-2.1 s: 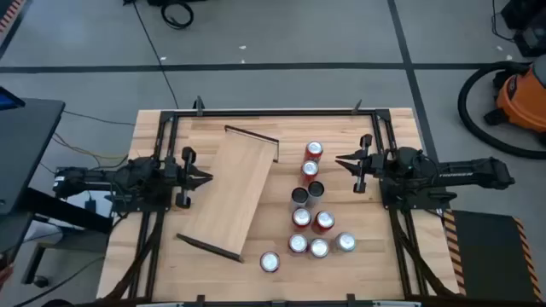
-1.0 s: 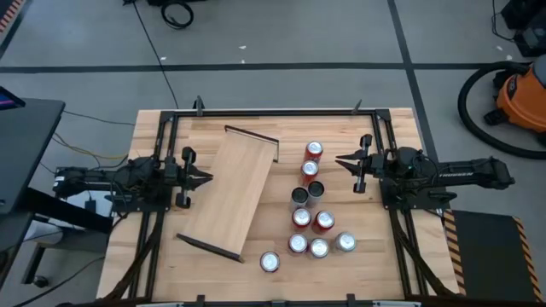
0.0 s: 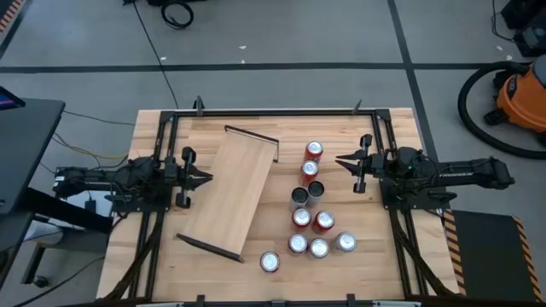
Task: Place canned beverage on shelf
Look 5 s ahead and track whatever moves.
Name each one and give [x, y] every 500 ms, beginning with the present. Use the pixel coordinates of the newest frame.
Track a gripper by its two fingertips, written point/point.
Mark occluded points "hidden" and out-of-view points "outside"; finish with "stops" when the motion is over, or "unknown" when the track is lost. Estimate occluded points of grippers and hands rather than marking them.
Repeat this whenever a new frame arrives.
robot's left gripper: [212, 177]/[212, 179] [212, 177]/[212, 179] [212, 177]/[212, 179] [212, 177]/[212, 179] [211, 175]/[210, 177] [207, 168]/[206, 170] [199, 153]/[199, 155] [201, 147]/[201, 152] stops
robot's right gripper: [334, 160]/[335, 157] [334, 160]/[335, 157] [334, 160]/[335, 157] [334, 160]/[335, 157] [334, 160]/[335, 157] [337, 157]/[338, 153] [347, 146]/[347, 142] [330, 145]/[332, 142] [323, 152]/[330, 140] [315, 147]/[322, 133] [301, 149]/[305, 133]

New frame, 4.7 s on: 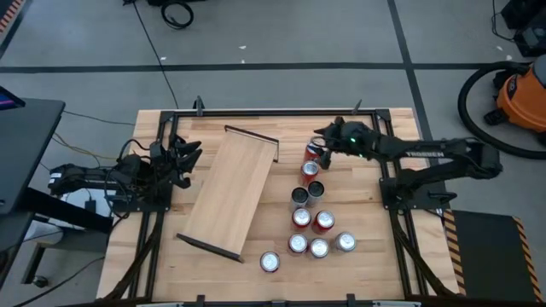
robot's right gripper: [306, 146]/[312, 131] [301, 154]/[305, 136] [308, 155]/[313, 137] [312, 143]/[323, 132] [310, 143]/[320, 126] [319, 148]/[327, 131] [327, 162]/[331, 144] [333, 160]/[336, 142] [321, 157]/[326, 140] [323, 160]/[326, 142] [310, 155]/[310, 135]

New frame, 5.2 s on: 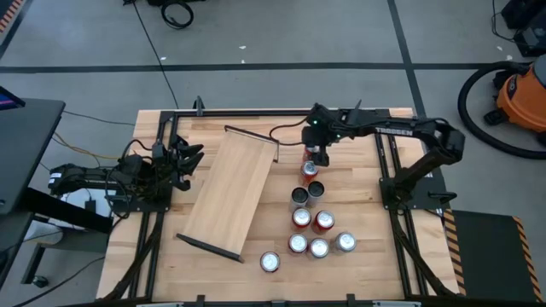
robot's right gripper: [308, 158]/[307, 139] [310, 151]/[317, 137] [308, 149]/[319, 134] [312, 152]/[313, 132] [314, 150]/[314, 133] [311, 144]/[320, 132] [311, 147]/[318, 130] [310, 149]/[315, 130] [313, 143]/[321, 130] [315, 141]/[327, 130] [311, 146]/[321, 129]

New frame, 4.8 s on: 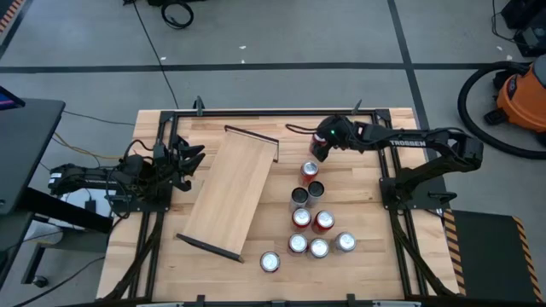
red soda can: [317, 144] [317, 144] [317, 143] [316, 141] [314, 145] [314, 145] [314, 145] [306, 137] [298, 129] [286, 133] [270, 144]
robot's left gripper: [204, 147]/[205, 155] [205, 148]/[206, 155] [205, 148]/[206, 155] [205, 148]/[206, 155] [205, 148]/[206, 155] [205, 148]/[206, 155] [205, 148]/[206, 155] [205, 148]/[206, 155] [205, 148]/[206, 155] [212, 153]/[214, 159] [224, 159]/[226, 170]
robot's right gripper: [313, 144]/[324, 130] [313, 146]/[320, 127] [314, 148]/[317, 129] [315, 146]/[319, 128] [314, 148]/[319, 128] [314, 145]/[320, 125] [313, 150]/[317, 131] [312, 146]/[316, 131] [300, 132]/[306, 115] [286, 144]/[290, 124] [261, 165]/[262, 144]

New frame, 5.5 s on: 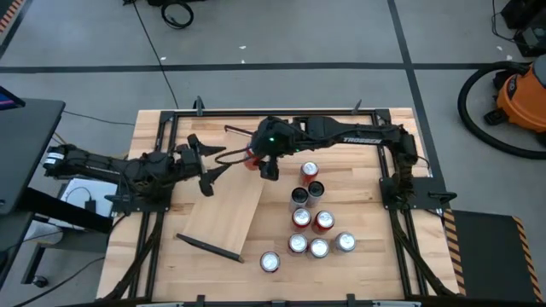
red soda can: [254, 156] [260, 151] [261, 149] [260, 149] [257, 148] [254, 147] [249, 148] [242, 145] [236, 142] stops
robot's left gripper: [226, 149]/[231, 165] [228, 154]/[232, 167] [228, 157]/[231, 171] [228, 157]/[231, 171] [228, 158]/[231, 172] [226, 156]/[230, 168] [225, 155]/[230, 167] [220, 147]/[227, 158] [216, 143]/[224, 154] [215, 146]/[222, 157] [215, 148]/[222, 160]
robot's right gripper: [253, 166]/[256, 145] [262, 159]/[264, 139] [259, 158]/[261, 135] [263, 154]/[266, 129] [274, 160]/[279, 137] [262, 158]/[267, 140] [254, 157]/[258, 141] [245, 153]/[250, 137] [240, 147]/[244, 132] [256, 160]/[258, 144] [281, 183]/[283, 165]

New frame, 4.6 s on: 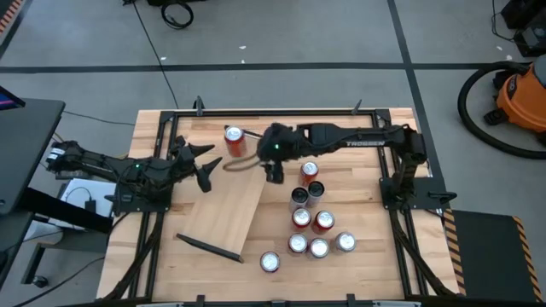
robot's left gripper: [215, 146]/[222, 158] [215, 148]/[222, 160] [215, 148]/[222, 160] [213, 140]/[221, 152] [212, 136]/[221, 148] [215, 139]/[223, 149] [220, 139]/[228, 149] [221, 138]/[229, 148] [223, 141]/[231, 152] [217, 143]/[223, 155] [219, 154]/[223, 167]
robot's right gripper: [261, 168]/[263, 151] [287, 183]/[289, 164] [310, 178]/[314, 158] [336, 178]/[343, 159] [332, 173]/[338, 155] [318, 171]/[323, 151] [311, 168]/[316, 147] [302, 166]/[310, 147] [298, 170]/[307, 152] [302, 171]/[314, 155] [306, 180]/[317, 163]

